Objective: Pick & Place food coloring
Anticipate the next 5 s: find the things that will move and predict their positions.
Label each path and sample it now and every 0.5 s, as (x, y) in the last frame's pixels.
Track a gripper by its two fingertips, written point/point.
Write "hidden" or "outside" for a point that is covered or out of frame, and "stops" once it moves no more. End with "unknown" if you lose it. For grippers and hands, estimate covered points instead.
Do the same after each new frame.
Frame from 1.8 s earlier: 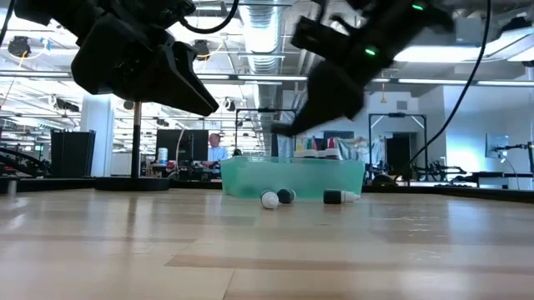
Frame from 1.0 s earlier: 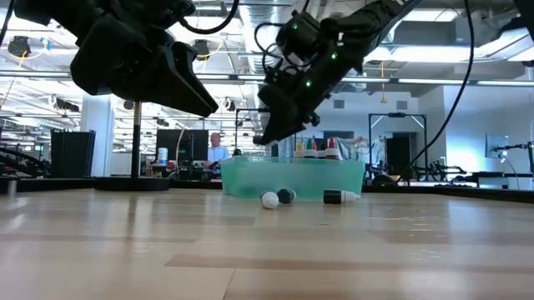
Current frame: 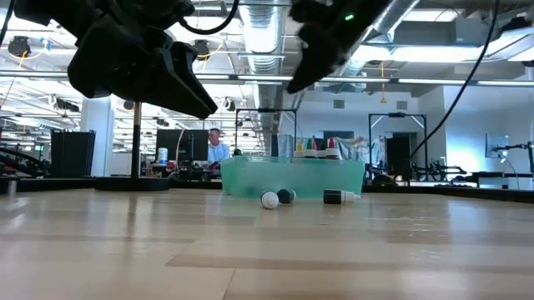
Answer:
dark food coloring bottle with white cap: (270, 199) (270, 199) (270, 199) (270, 199) (270, 199) (273, 199) (280, 199) (288, 199) (294, 199) stops
robot's left gripper: (215, 110)/(208, 114) (226, 94)/(221, 96) (235, 86)/(228, 87) (272, 106)/(260, 109) (291, 160)/(277, 168) (288, 179)/(273, 185) (283, 181)/(268, 184) (281, 199)/(266, 204) (280, 200)/(272, 201) (279, 201)/(277, 199) (291, 193)/(294, 192)
robot's right gripper: (286, 93)/(291, 92) (348, 82)/(348, 84) (372, 35)/(368, 44) (375, 24)/(368, 36) (381, 40)/(373, 49) (385, 52)/(377, 60) (382, 54)/(374, 62) (381, 52)/(373, 60) (392, 70)/(383, 77) stops

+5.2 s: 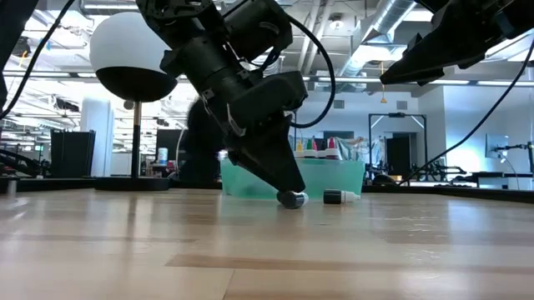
dark food coloring bottle with white cap: (294, 199) (294, 199) (299, 199) (305, 199) (306, 199) (307, 199) (307, 200) (307, 200) (295, 200) (286, 150) (273, 126)
robot's left gripper: (292, 192)/(300, 189) (291, 189)/(300, 189) (289, 204)/(298, 206) (295, 209)/(299, 215) (297, 209)/(295, 219) (281, 218)/(273, 230) (280, 220)/(274, 228) (279, 221)/(275, 227) (282, 218)/(278, 222) (279, 147)/(277, 149) (271, 126)/(272, 129)

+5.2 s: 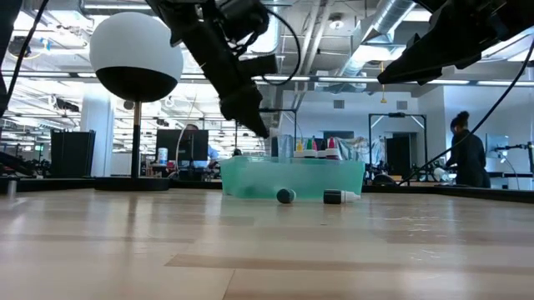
dark food coloring bottle with white cap: (265, 133) (258, 173) (255, 189) stops
dark food coloring bottle with white cap: (341, 197) (341, 197) (341, 197) (341, 197) (341, 197) (341, 197) (341, 197) (341, 197) (341, 197) (316, 167) (278, 123)
robot's left gripper: (265, 134)/(266, 136) (257, 140)/(259, 143) (254, 120)/(255, 123) (222, 79)/(215, 74) (202, 69)/(195, 68) (202, 70)/(195, 68) stops
robot's right gripper: (386, 74)/(379, 81) (386, 74)/(379, 81) (383, 80)/(377, 86) (337, 144)/(336, 143) (323, 179)/(324, 177) (331, 201)/(332, 198) (335, 205)/(335, 202) (336, 206)/(336, 204) (337, 206)/(337, 204) (320, 185)/(318, 185) (261, 116)/(263, 115)

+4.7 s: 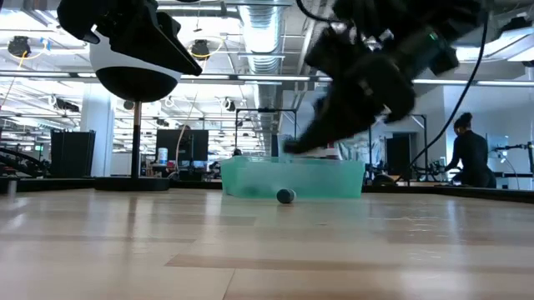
dark food coloring bottle with white cap: (300, 148) (263, 107) (251, 103) (250, 137) (253, 186) (253, 187) (253, 187) (253, 187) (253, 187) hidden hidden
robot's left gripper: (200, 72)/(193, 71) (199, 72)/(191, 71) (199, 72)/(191, 71) (199, 72)/(190, 70) (197, 73)/(188, 70) (209, 42)/(197, 32) (222, 48)/(218, 36) (267, 105)/(273, 99) (283, 164)/(297, 161) (274, 183)/(289, 184) (277, 186)/(292, 186)
robot's right gripper: (296, 155)/(293, 156) (258, 111)/(261, 111) (244, 107)/(248, 109) (244, 127)/(248, 129) (245, 125)/(254, 128) (290, 82)/(294, 83) (350, 62)/(346, 64) (407, 59)/(397, 63) stops

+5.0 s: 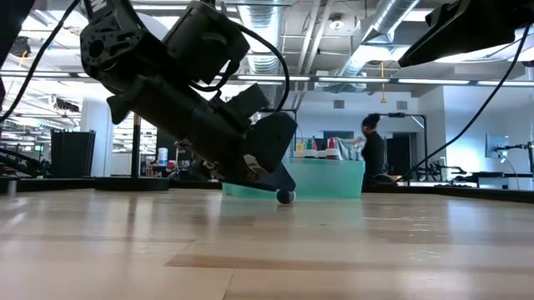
dark food coloring bottle with white cap: (286, 196) (286, 196) (286, 196) (291, 196) (289, 196) (292, 196) (298, 197) (299, 198) (300, 199) (286, 197) (261, 167)
robot's left gripper: (277, 186)/(292, 186) (279, 189)/(294, 188) (281, 193)/(294, 192) (281, 196)/(289, 196) (277, 196)/(294, 196) (286, 197)/(307, 193) (300, 210)/(319, 209) (298, 216)/(310, 217) (294, 229)/(301, 232) (278, 227)/(283, 231) (260, 172)/(261, 173)
robot's right gripper: (409, 62)/(400, 64) (409, 62)/(400, 64) (409, 62)/(400, 64) (409, 62)/(400, 64) (409, 62)/(400, 64) (409, 62)/(400, 64) (411, 67)/(402, 69) (411, 70)/(403, 71) (411, 70)/(403, 72) (414, 76)/(405, 76) (414, 76)/(405, 76)

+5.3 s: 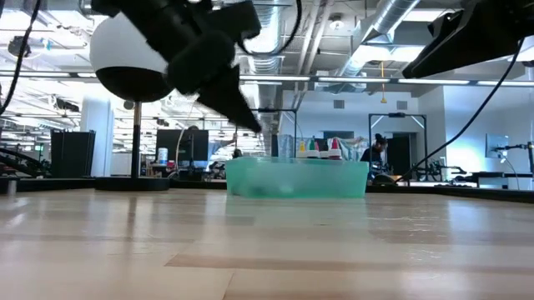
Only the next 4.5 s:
dark food coloring bottle with white cap: (255, 127) (262, 120) (267, 134) (275, 174) (276, 190) stops
robot's left gripper: (257, 131)/(258, 133) (262, 113)/(265, 115) (262, 123)/(265, 124) (263, 126)/(268, 126) (259, 66)/(260, 61) (195, 18)/(189, 8) (162, 26)/(156, 15) (158, 27)/(150, 16) (163, 45)/(160, 37) (161, 54)/(159, 46)
robot's right gripper: (413, 75)/(405, 76) (402, 79)/(395, 80) (399, 80)/(393, 81) (397, 81)/(392, 82) (386, 59)/(383, 61) (377, 12)/(377, 15) (393, 3)/(390, 9) (409, 27)/(403, 35) (415, 51)/(409, 59) (415, 51)/(409, 59)

